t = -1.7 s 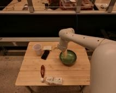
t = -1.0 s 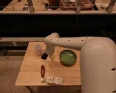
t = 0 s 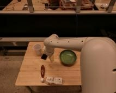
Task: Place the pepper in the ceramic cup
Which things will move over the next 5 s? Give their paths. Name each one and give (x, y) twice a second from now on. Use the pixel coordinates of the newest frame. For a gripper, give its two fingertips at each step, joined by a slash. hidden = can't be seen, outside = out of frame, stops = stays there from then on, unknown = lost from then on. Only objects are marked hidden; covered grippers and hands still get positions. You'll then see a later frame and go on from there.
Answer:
robot's right gripper: (51, 61)/(42, 53) (47, 64)/(39, 56) (46, 64)/(38, 56) (46, 64)/(38, 56) (45, 66)/(38, 58) (45, 67)/(37, 59) (49, 67)/(38, 62) (46, 69)/(35, 65) (47, 68)/(35, 65) (48, 68)/(37, 65) (47, 68)/(35, 66)

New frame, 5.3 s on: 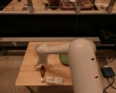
dark red pepper: (43, 71) (43, 71) (43, 70) (42, 68) (42, 67) (42, 65) (42, 63) (43, 57) (43, 52) (42, 47) (40, 44)
robot's right gripper: (47, 67)/(35, 67) (47, 69)/(35, 69) (44, 69)/(38, 69) (42, 69)/(41, 69) (42, 69)/(41, 69) (43, 67)/(42, 66) (44, 61)/(42, 61) (50, 53)/(49, 52) (48, 48)/(47, 48) (46, 45)/(44, 44) (41, 43)/(40, 42)

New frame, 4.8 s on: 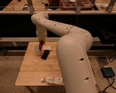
dark red pepper: (41, 45) (37, 42) (35, 42) (40, 41) (41, 41) (40, 40) (39, 40) (39, 40) (37, 41) (35, 42) (34, 43)
robot's right gripper: (43, 44)/(42, 44) (39, 41)/(38, 41) (36, 41)/(35, 41) (42, 40)/(41, 40) (45, 40)/(44, 39) (43, 38)/(43, 38) (43, 39)/(42, 38) (42, 39)/(41, 39) (42, 40)/(40, 39) (38, 41)/(37, 40) (38, 42)/(34, 39)

